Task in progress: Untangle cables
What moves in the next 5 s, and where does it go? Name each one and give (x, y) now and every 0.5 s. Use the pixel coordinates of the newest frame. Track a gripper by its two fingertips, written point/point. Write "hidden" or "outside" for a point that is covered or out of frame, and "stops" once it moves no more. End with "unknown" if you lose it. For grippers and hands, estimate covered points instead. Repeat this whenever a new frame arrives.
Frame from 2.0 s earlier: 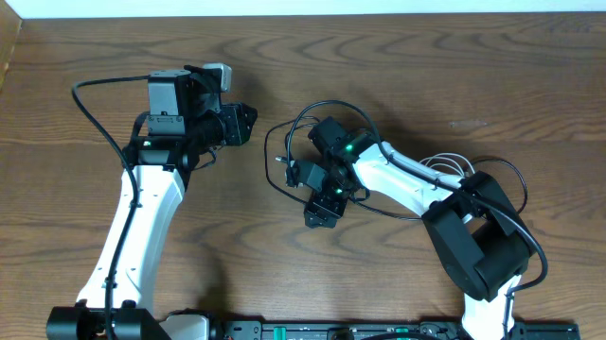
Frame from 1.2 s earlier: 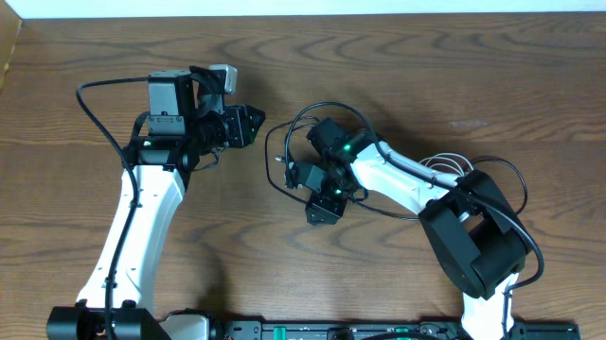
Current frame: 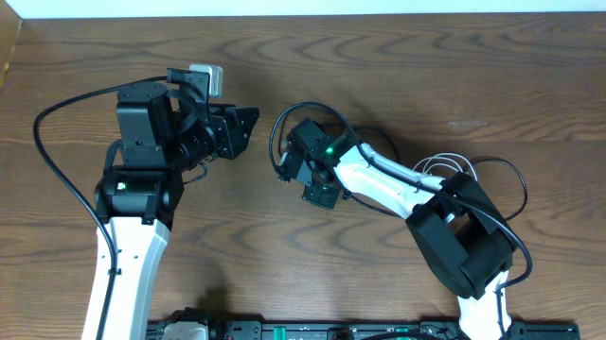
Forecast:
black USB cable: (339, 156) (345, 150) (349, 147) (350, 146) (350, 146) (350, 146) (350, 146) (350, 147) (344, 155) (340, 163) (348, 155)
left gripper: (259, 110)/(259, 114) (259, 112)/(259, 116) (259, 115)/(259, 119) (259, 118)/(259, 122) (259, 121)/(259, 124) (259, 122)/(259, 126) stops
right gripper: (313, 197)/(321, 200) (327, 191)/(334, 194) (363, 171)/(369, 175) (361, 169)/(369, 175) (337, 178)/(348, 186) (328, 190)/(339, 194) (323, 190)/(333, 193) (319, 196)/(329, 199) (314, 207)/(320, 210) (312, 212)/(317, 214) (327, 188)/(332, 190)

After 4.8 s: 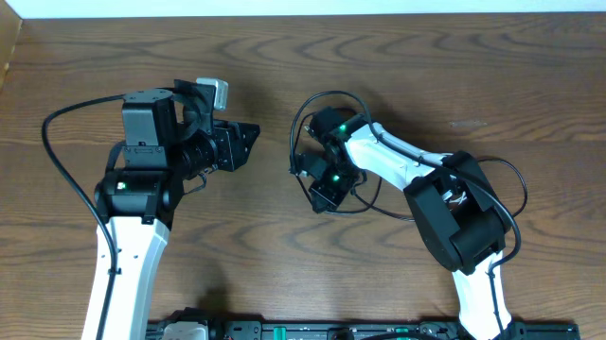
black USB cable: (340, 164) (358, 144) (397, 124) (483, 134) (566, 170) hidden hidden hidden hidden hidden hidden
right gripper: (314, 210)/(319, 212) (341, 163)/(346, 166) (412, 117)/(414, 122) (506, 98)/(506, 103) outside outside outside outside outside outside outside

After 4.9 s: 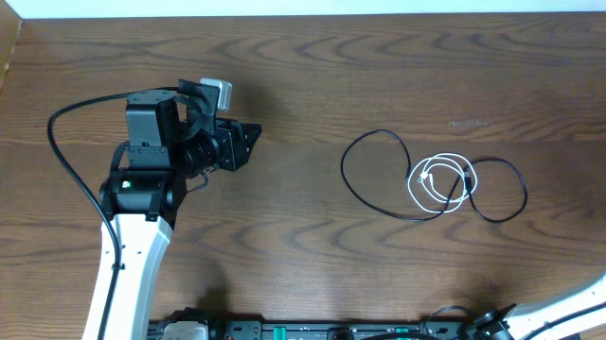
black USB cable: (432, 180) (432, 180) (432, 180) (432, 180) (432, 180) (432, 180) (432, 180) (432, 180) (431, 180) (428, 178) (399, 174)
coiled white cable: (442, 182) (442, 182) (442, 182) (442, 182) (442, 182) (442, 182) (442, 182) (442, 182) (442, 182) (441, 181) (422, 173)
left gripper: (261, 127)/(261, 130) (261, 127)/(261, 131) (265, 129)/(265, 132) (268, 131)/(268, 135) (267, 131)/(267, 135) (269, 131)/(269, 136) (271, 134)/(271, 139) (271, 137)/(271, 142) (271, 140)/(271, 144) stops
right gripper: outside outside outside outside outside (482, 110)/(489, 119) (460, 120)/(460, 135) (421, 159)/(438, 179) (399, 192)/(433, 212) (406, 195)/(425, 209) (399, 182)/(406, 191)

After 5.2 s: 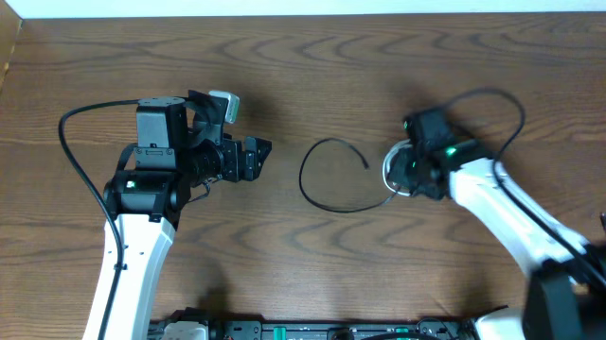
black USB cable: (381, 172) (389, 150) (460, 135) (464, 127) (418, 116) (419, 119) (414, 125) (412, 128) (410, 128) (440, 137) (439, 120)
coiled white cable: (409, 168) (356, 102) (416, 137) (417, 162) (348, 147) (359, 144) (363, 148) (359, 150) (352, 142) (336, 147) (240, 117)
left gripper: (271, 143)/(271, 147) (271, 146)/(271, 151) (272, 146)/(272, 151) (281, 148)/(280, 153) (297, 145)/(296, 151) (345, 154)/(343, 160) (369, 160)/(367, 166) (356, 155)/(354, 160) (343, 158)/(342, 162) (308, 149)/(306, 153) (205, 120)/(205, 125)
right gripper: (392, 173)/(396, 179) (422, 112)/(420, 121) (492, 76)/(491, 83) (490, 56)/(489, 63) (451, 44)/(449, 50) (438, 44)/(437, 50) (434, 53)/(432, 59) (433, 57)/(431, 63) (435, 56)/(433, 62) (476, 64)/(475, 70) (513, 65)/(512, 70)

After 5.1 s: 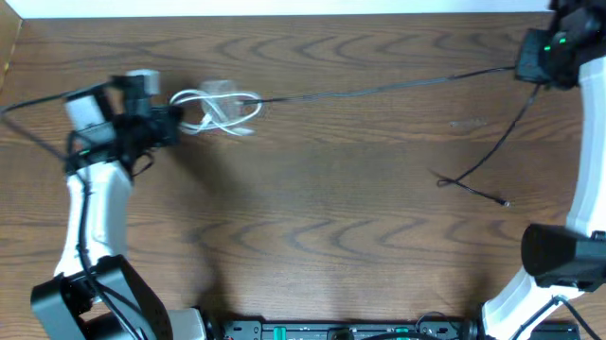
black USB cable: (437, 115) (538, 146) (528, 132) (544, 126) (572, 135) (577, 151) (576, 169) (576, 186) (579, 175) (581, 163) (585, 154)
coiled white cable: (217, 110) (144, 138) (236, 131) stops
left gripper: (182, 113)/(182, 118) (161, 113)/(162, 118) (227, 110)/(226, 116) (302, 125)/(300, 130) (348, 151)/(346, 155) (362, 162)/(360, 166) (368, 169)/(366, 173) (374, 177)/(372, 180) (377, 179)/(375, 183) stops
right gripper: (520, 64)/(519, 70) outside (568, 59)/(572, 63) (588, 42)/(594, 45) outside outside outside outside outside outside outside

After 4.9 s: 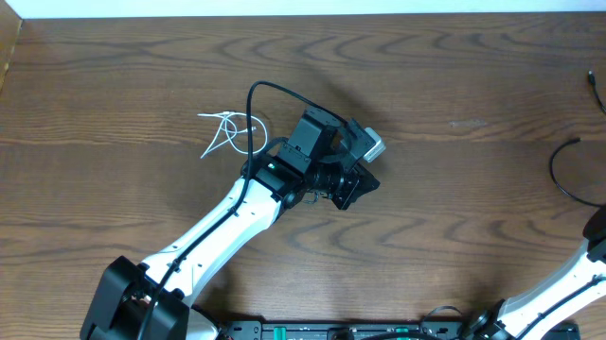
coiled white cable: (234, 132) (234, 132) (234, 132) (234, 132) (237, 133) (293, 148) (353, 129) (340, 119) (339, 118) (352, 114) (351, 114)
left gripper: (380, 182)/(378, 186) (382, 182)/(379, 188) (331, 143)/(328, 153) (271, 122)/(269, 147) (248, 126)/(248, 148) (317, 144)/(314, 156) (358, 120)/(356, 126) (356, 98)/(354, 103) (354, 97)/(352, 102) (360, 99)/(358, 103) (365, 99)/(363, 104)
right gripper: outside outside (529, 26)/(520, 57) (498, 30)/(490, 64) (485, 30)/(477, 66) (504, 31)/(496, 66) (511, 42)/(501, 73) (450, 79)/(447, 93) (394, 101)/(396, 106) (377, 103)/(379, 108) (365, 105)/(367, 111)

